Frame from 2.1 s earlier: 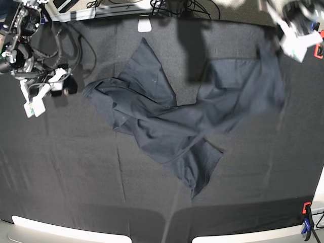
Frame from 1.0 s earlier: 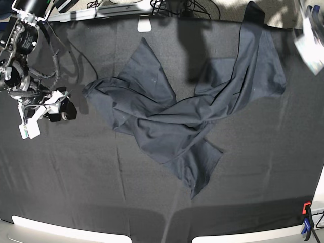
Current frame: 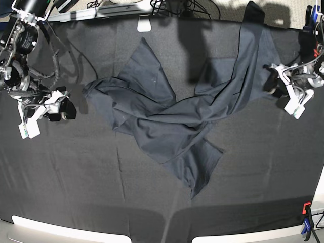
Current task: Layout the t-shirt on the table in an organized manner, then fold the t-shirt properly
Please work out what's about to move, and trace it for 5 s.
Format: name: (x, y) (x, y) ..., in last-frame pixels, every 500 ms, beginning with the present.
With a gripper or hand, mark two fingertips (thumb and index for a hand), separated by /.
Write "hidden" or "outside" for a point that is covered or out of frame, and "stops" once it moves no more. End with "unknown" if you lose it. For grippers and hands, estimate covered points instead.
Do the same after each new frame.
dark navy t-shirt: (187, 105) (186, 105) (185, 105) (188, 109) (195, 119) (192, 116) stops
robot's left gripper: (272, 95)/(266, 91) (283, 111)/(275, 107) (270, 91)/(264, 86) (269, 112)/(268, 112) (312, 149)/(311, 149) (292, 81)/(290, 79) (317, 137)/(310, 133) (298, 126)/(292, 126) (298, 117)/(292, 117) (289, 136)/(289, 136) (305, 169)/(304, 169)

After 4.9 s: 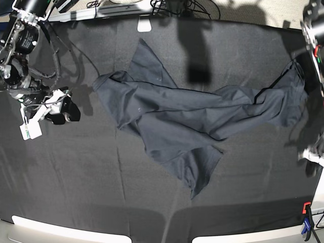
dark navy t-shirt: (191, 114) (191, 114) (200, 119) (209, 125) (213, 128) (212, 129) (212, 129) (212, 129) (211, 130) (193, 138) (171, 148)
robot's left gripper: (308, 177)/(308, 177) (313, 131)/(304, 130) (288, 120)/(282, 120) (314, 177)/(314, 177) (319, 215)/(318, 215) (310, 218)/(299, 219) (301, 183)/(292, 183) outside/(318, 139) (323, 127)/(315, 129) stops
robot's right gripper: (75, 121)/(63, 125) (85, 119)/(72, 122) (85, 119)/(72, 122) (85, 119)/(72, 122) (85, 119)/(72, 122) (85, 119)/(72, 122) (117, 152)/(104, 155) (164, 176)/(151, 178) (164, 154)/(155, 156) (132, 188)/(131, 188) (98, 200)/(84, 203)

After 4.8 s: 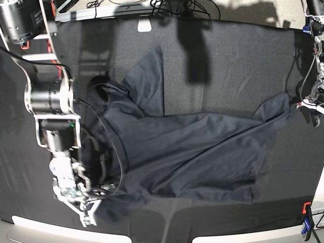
dark navy t-shirt: (171, 148) (171, 148) (171, 148) (171, 148) (171, 148) (171, 148) (171, 148) (171, 148) (167, 134) (164, 125) (161, 122)
robot's left gripper: (323, 126)/(315, 128) (323, 125)/(315, 127) (323, 126)/(315, 128) (323, 126)/(315, 128) (323, 126)/(315, 128) (323, 126)/(315, 128) (310, 121)/(301, 121) (291, 108)/(282, 107) (297, 101)/(297, 101) (307, 82)/(307, 82) (309, 58)/(309, 58)
robot's right gripper: (94, 198)/(90, 199) (100, 207)/(86, 209) (137, 168)/(126, 176) (144, 89)/(132, 101) (121, 76)/(109, 88) (114, 83)/(103, 94) (103, 85)/(103, 85) (104, 87)/(103, 87) (78, 85)/(78, 86) (39, 97)/(39, 97) (39, 73)/(31, 80)

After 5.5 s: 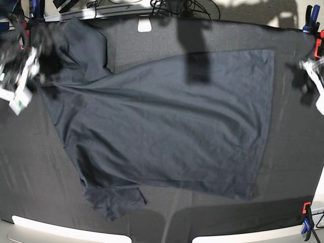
dark navy t-shirt: (159, 119) (159, 119) (159, 119) (159, 119) (159, 119) (159, 119) (160, 118) (163, 117) stops
robot's left gripper: (304, 91)/(297, 88) (301, 141)/(294, 139) (282, 180)/(275, 181) (255, 179)/(248, 180) (260, 172)/(252, 173) (262, 164)/(254, 165) (262, 162)/(254, 163) (273, 160)/(266, 161) (277, 160)/(270, 160) stops
robot's right gripper: (48, 79)/(37, 90) (47, 136)/(35, 139) (69, 160)/(58, 161) (84, 153)/(72, 156) (80, 165)/(68, 167) (81, 179)/(68, 177) (137, 164)/(124, 165) (133, 180)/(122, 181) (108, 155)/(98, 156) (117, 160)/(116, 160) (69, 177)/(69, 177)

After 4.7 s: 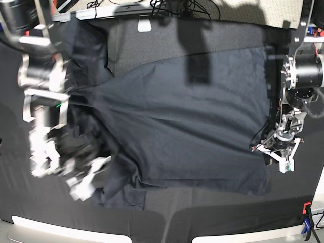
dark navy t-shirt: (166, 116) (164, 116) (178, 117) (192, 119) (195, 119) (195, 119) (195, 119) (191, 117) (185, 114) (179, 111) (176, 109)
human hand: outside outside (6, 135)/(9, 110) (10, 130)/(13, 105) (8, 138)/(8, 111) outside outside outside outside outside outside
robot's left gripper: (277, 158)/(270, 159) (278, 157)/(271, 158) (296, 152)/(289, 152) (311, 146)/(304, 147) (313, 150)/(306, 151) (294, 144)/(287, 142) (301, 113)/(293, 111) (288, 83)/(279, 81) (288, 83)/(279, 81) (285, 75)/(277, 72) (293, 64)/(285, 60)
robot's right gripper: (96, 169)/(96, 169) (58, 177)/(55, 177) (100, 157)/(91, 157) (132, 170)/(124, 171) (94, 168)/(86, 168) (94, 154)/(86, 156) (76, 122)/(68, 123) (81, 125)/(74, 124) (91, 126)/(90, 126) (67, 104)/(66, 104) (49, 70)/(49, 70)

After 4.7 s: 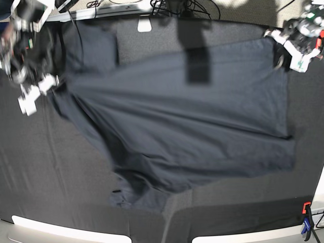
dark navy t-shirt: (177, 109) (175, 108) (173, 107) (171, 105) (171, 105) (171, 105) (171, 105) (171, 105) (171, 105) (172, 105) (176, 101)
robot's left gripper: (289, 67)/(281, 64) (293, 64)/(285, 60) (289, 73)/(280, 68) (278, 90)/(268, 85) (276, 90)/(267, 86) (277, 92)/(267, 87) stops
robot's right gripper: (57, 86)/(57, 86) (53, 76)/(49, 75) (36, 109)/(30, 108) (86, 141)/(79, 143) (100, 155)/(90, 155) (125, 147)/(117, 146) (180, 150)/(171, 154) (140, 183)/(128, 185) (123, 181)/(112, 178) (126, 174)/(125, 174) (184, 151)/(183, 152)

